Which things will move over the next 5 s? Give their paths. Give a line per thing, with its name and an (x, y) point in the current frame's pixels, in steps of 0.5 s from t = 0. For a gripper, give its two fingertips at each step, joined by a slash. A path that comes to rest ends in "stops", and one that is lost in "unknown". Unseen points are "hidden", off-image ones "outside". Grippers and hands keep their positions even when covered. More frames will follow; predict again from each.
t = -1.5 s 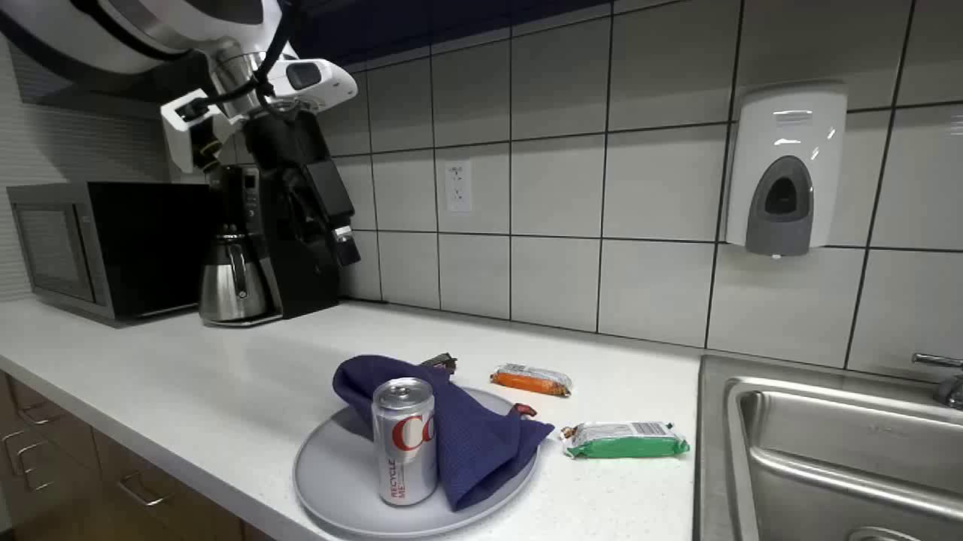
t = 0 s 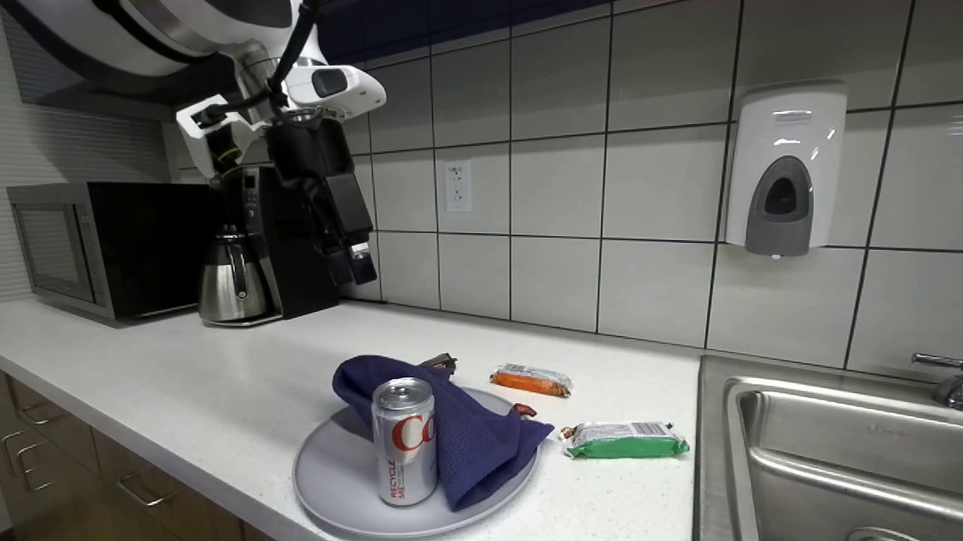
gripper: (370, 278)/(345, 281) (379, 294)/(347, 292) (398, 305)/(351, 302) (404, 325)/(349, 319) (422, 327)/(364, 319) (427, 334)/(369, 325) (427, 334)/(369, 325) (426, 334)/(367, 326) (442, 344)/(377, 332) (448, 362)/(378, 348) (443, 382)/(372, 369)

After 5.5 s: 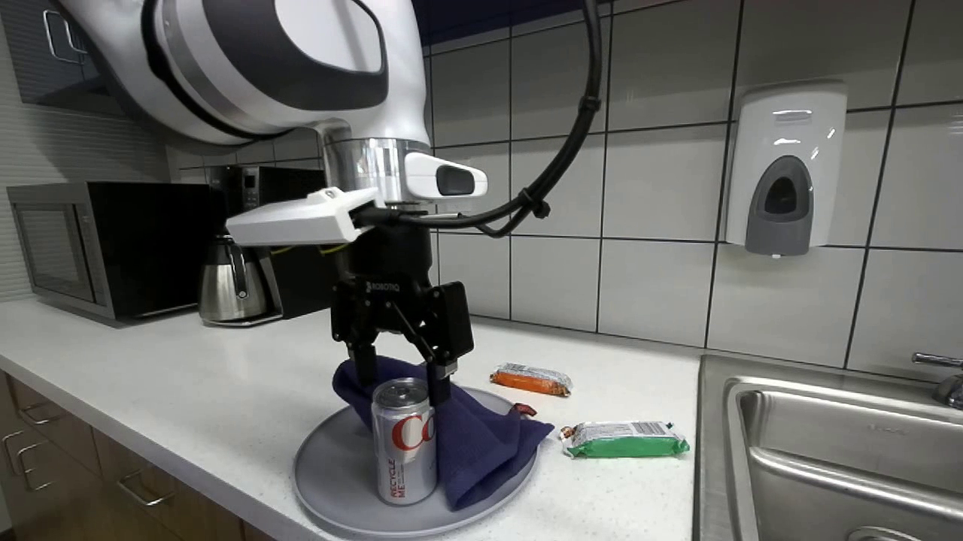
silver Diet Coke can: (405, 442) (405, 442) (405, 442) (403, 441) (403, 429) (402, 416) (386, 389) (370, 362) (350, 343) (320, 343) (297, 344)
gripper: (439, 399)/(368, 384) (437, 421)/(367, 405) (430, 432)/(375, 418) (426, 433)/(379, 421) (428, 430)/(380, 419) (429, 407)/(379, 396) (430, 364)/(377, 356) (408, 338)/(358, 332) (376, 329)/(328, 325) (346, 329)/(299, 328) (320, 328)/(277, 329)

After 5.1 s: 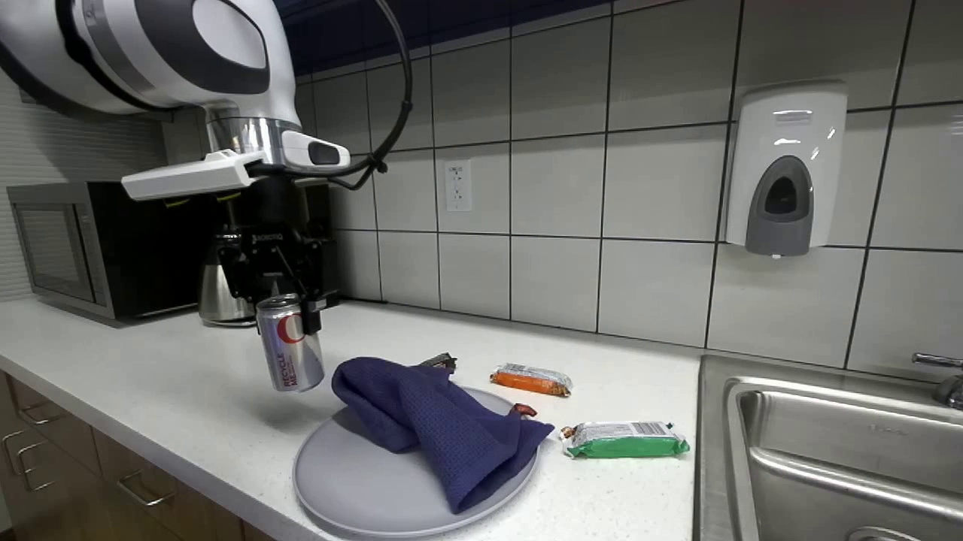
silver Diet Coke can: (290, 344) (263, 357) (254, 373) (250, 386) (250, 386) (252, 386) (260, 385) stops
gripper: (313, 329)/(271, 330) (284, 342)/(244, 341) (276, 359)/(237, 355) (270, 375)/(232, 370) (280, 365)/(223, 360) (293, 352)/(238, 348) (331, 334)/(279, 329) (359, 328)/(310, 322) (388, 338)/(350, 329) (395, 345)/(360, 333) (396, 347)/(363, 334)

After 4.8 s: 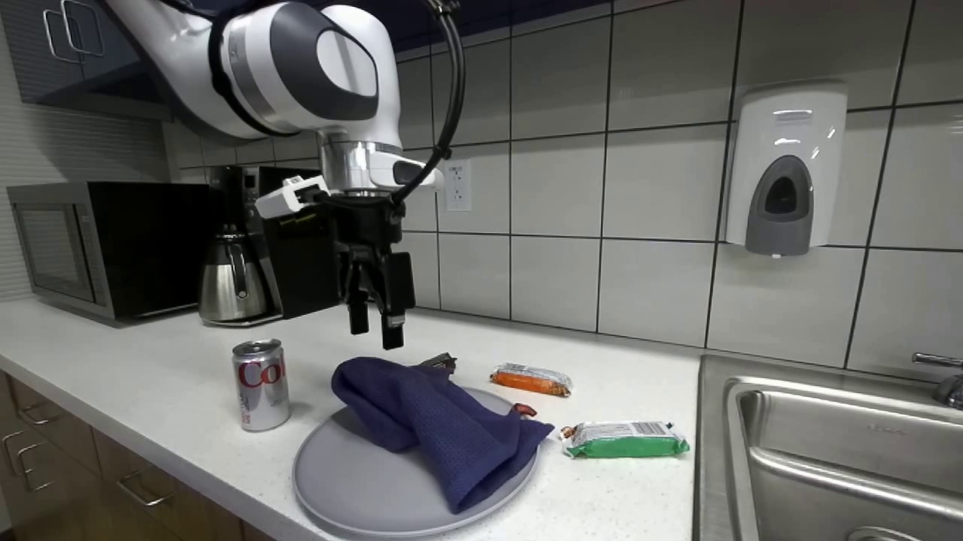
dark blue cloth: (439, 425) (439, 425) (439, 425) (439, 425) (439, 425) (439, 425) (440, 424) (438, 411) (429, 385) (422, 348) (411, 321)
gripper: (394, 345)/(359, 333) (410, 352)/(383, 335) (403, 363)/(393, 341) (392, 390)/(398, 365) (397, 419)/(405, 394) (398, 432)/(405, 410) (407, 430)/(409, 423) (408, 411)/(409, 410) (415, 369)/(415, 368) (420, 321)/(421, 321) (417, 287)/(417, 287)

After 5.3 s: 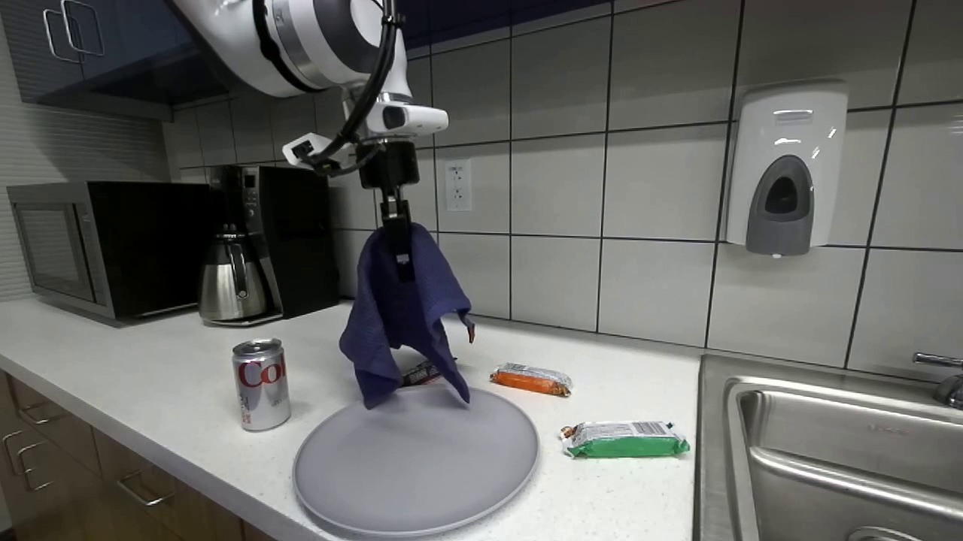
dark blue cloth: (405, 310) (386, 312) (366, 314) (343, 335) (335, 345) stops
gripper: (409, 280)/(409, 279) (389, 279)/(389, 279) (362, 281)/(362, 281) (339, 313)/(339, 312) (333, 333)/(333, 333) (329, 332)/(328, 331) (333, 319)/(328, 313) (349, 304)/(342, 296) (357, 298)/(349, 290) stops

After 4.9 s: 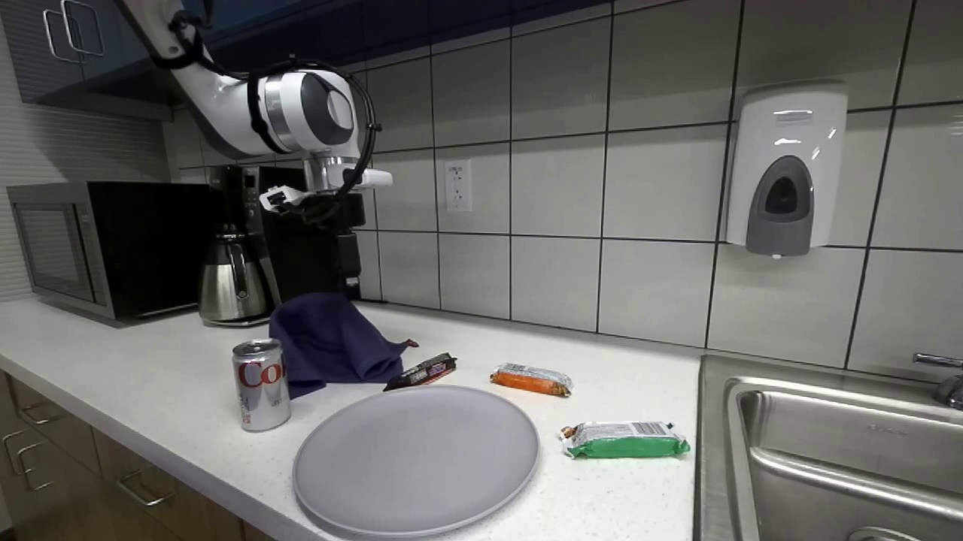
gripper: (357, 298)/(349, 291) (357, 298)/(349, 291) (364, 299)/(354, 292) (391, 302)/(374, 293) (404, 318)/(381, 307) (410, 330)/(385, 319) (422, 346)/(395, 334) (433, 361)/(405, 348) (429, 376)/(402, 362) stops

